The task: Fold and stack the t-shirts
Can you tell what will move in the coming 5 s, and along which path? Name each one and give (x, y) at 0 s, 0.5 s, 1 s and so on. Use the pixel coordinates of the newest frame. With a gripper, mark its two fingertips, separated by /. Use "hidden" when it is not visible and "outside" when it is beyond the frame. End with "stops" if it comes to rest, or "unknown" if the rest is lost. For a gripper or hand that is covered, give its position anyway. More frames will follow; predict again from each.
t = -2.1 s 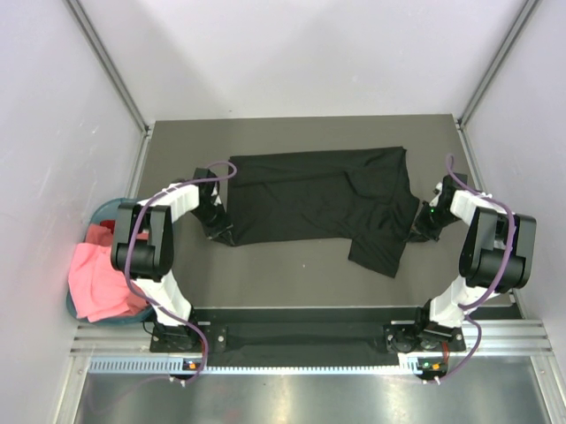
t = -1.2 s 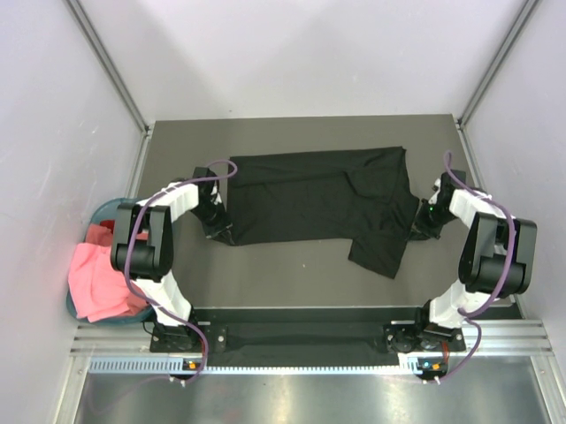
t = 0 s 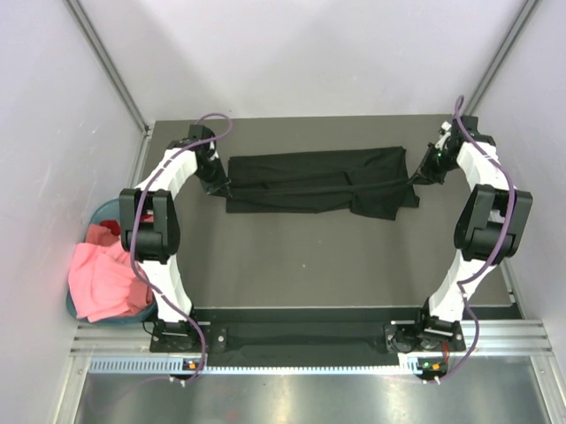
robot's left gripper: (229, 196)/(229, 196) (230, 188)/(230, 188) (232, 186)/(233, 186) (228, 182)/(233, 179) (225, 197)/(234, 192) (226, 200)/(236, 195) (226, 199)/(234, 196) (230, 201)/(231, 201) (231, 214)/(231, 214) stops
robot's right gripper: (409, 183)/(409, 183) (407, 178)/(407, 178) (405, 176)/(405, 176) (403, 170)/(404, 171) (396, 174)/(401, 178) (387, 196)/(394, 200) (386, 201)/(394, 206) (386, 203)/(394, 208) (385, 212)/(394, 218) (386, 204)/(391, 208) (386, 196)/(386, 196)

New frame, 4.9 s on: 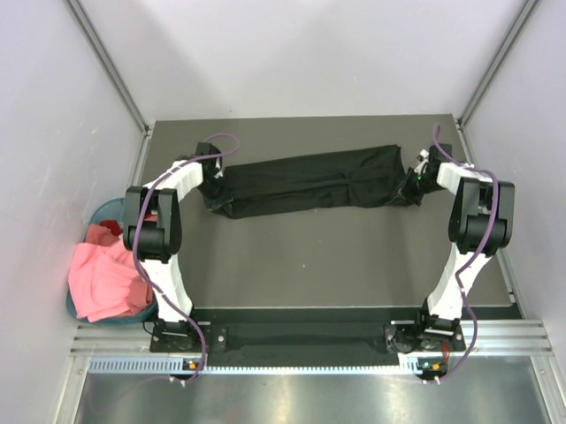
robot's left gripper: (229, 215)/(231, 214) (228, 215)/(231, 214) (225, 212)/(231, 210) (237, 198)/(244, 194) (242, 196)/(252, 198) (231, 195)/(241, 199) (232, 196)/(241, 200) (238, 201)/(249, 204) (232, 207)/(242, 205) (228, 211)/(238, 208) (226, 213)/(236, 208)
robot's right gripper: (387, 204)/(387, 204) (385, 157)/(385, 157) (373, 149)/(373, 150) (373, 133)/(378, 143) (376, 164)/(384, 173) (372, 181)/(381, 189) (374, 180)/(383, 189) (376, 153)/(385, 160) (369, 141)/(376, 146) (367, 146)/(374, 150) (364, 149)/(368, 150)

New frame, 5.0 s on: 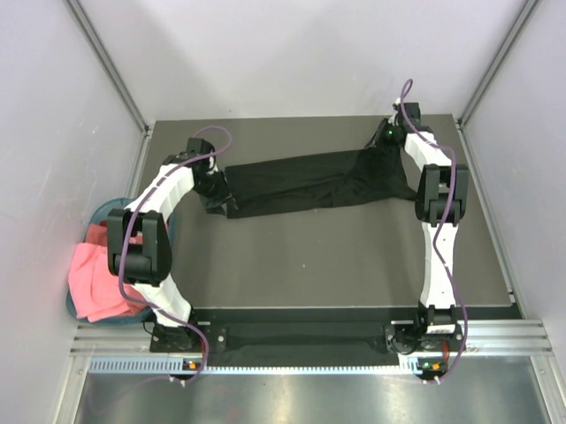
black t-shirt: (321, 181) (321, 181) (321, 181) (321, 181) (321, 181) (321, 181) (321, 182) (318, 194) (321, 201) stops
robot's left gripper: (226, 213)/(236, 208) (232, 213)/(242, 206) (233, 203)/(240, 198) (230, 205)/(238, 200) (236, 204)/(236, 204) (237, 204)/(237, 204) (234, 214)/(234, 214) (235, 245)/(235, 245) (236, 258)/(236, 258) (232, 261)/(239, 256) (231, 270)/(240, 264)
robot's right gripper: (364, 148)/(367, 150) (365, 148)/(365, 148) (365, 149)/(365, 149) (364, 149)/(366, 150) (363, 148)/(367, 150) (374, 151)/(374, 151) (397, 157)/(397, 157) (411, 212)/(411, 212) (413, 229)/(413, 229) (414, 221)/(414, 221) (411, 221)/(411, 221)

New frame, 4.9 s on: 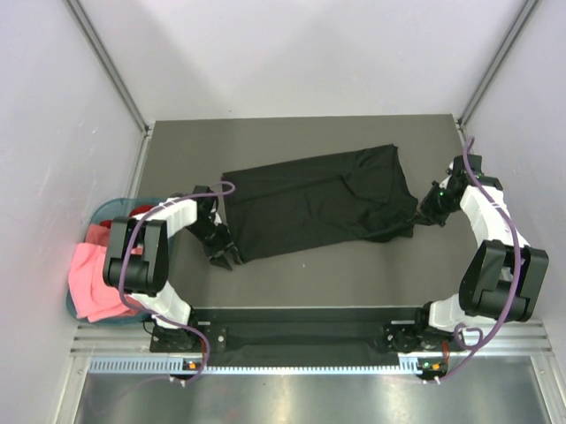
black t-shirt: (321, 201) (321, 201) (319, 197) (320, 193) (320, 190) stops
robot's left gripper: (232, 268)/(241, 263) (235, 264)/(239, 262) (239, 255)/(239, 255) (236, 237)/(236, 237) (232, 224)/(232, 224) (234, 218)/(234, 218) (234, 218)/(234, 218) (231, 218)/(231, 218) (231, 217)/(231, 217) (232, 216)/(232, 216) (221, 208)/(228, 204)
robot's right gripper: (411, 221)/(411, 221) (410, 220)/(410, 220) (414, 203)/(414, 203) (410, 181)/(410, 181) (402, 169)/(402, 169) (398, 166)/(398, 166) (395, 167)/(395, 167) (388, 159)/(388, 159) (386, 162)/(386, 163) (386, 158)/(386, 158) (380, 153)/(383, 157)

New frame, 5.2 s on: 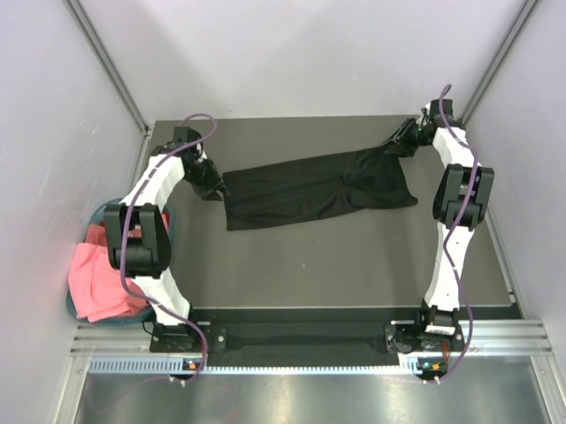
robot's left gripper: (223, 199)/(229, 195) (247, 212)/(251, 211) (241, 215)/(245, 214) (241, 203)/(245, 202) (237, 199)/(241, 198) (240, 198)/(244, 197) (239, 199)/(244, 198) (239, 200)/(243, 199) (242, 201)/(247, 200) stops
robot's right gripper: (379, 147)/(383, 152) (374, 175)/(379, 179) (375, 184)/(381, 189) (376, 186)/(382, 191) (375, 183)/(382, 188) (366, 185)/(373, 190) (364, 179)/(365, 180) (335, 158)/(338, 163) (379, 167)/(385, 173) (397, 199)/(400, 201) (400, 191)/(403, 193)

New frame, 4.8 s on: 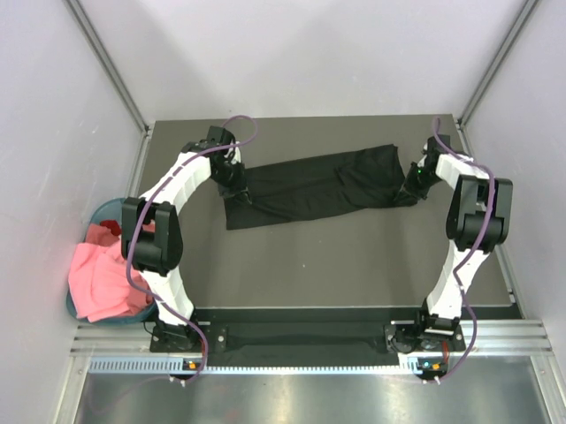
black t-shirt: (319, 187) (317, 186) (317, 185) (317, 185) (317, 185) (324, 182) (331, 179) (331, 180) (329, 186) (323, 201) (324, 210)
robot's left gripper: (246, 203)/(250, 202) (245, 205)/(250, 204) (245, 208)/(250, 207) (244, 209)/(249, 208) (243, 210)/(248, 208) (241, 188)/(252, 185) (241, 180)/(250, 178) (243, 187)/(250, 185) (247, 199)/(247, 199) (257, 251)/(257, 251) (251, 256)/(264, 254)
robot's right gripper: (397, 200)/(400, 201) (403, 184)/(408, 186) (405, 193)/(416, 202) (400, 189)/(409, 201) (407, 186)/(408, 186) (417, 156)/(421, 161) (418, 166)/(431, 178) (355, 212)/(368, 222) (346, 213)/(359, 223) (381, 204)/(392, 214) (384, 178)/(395, 188)

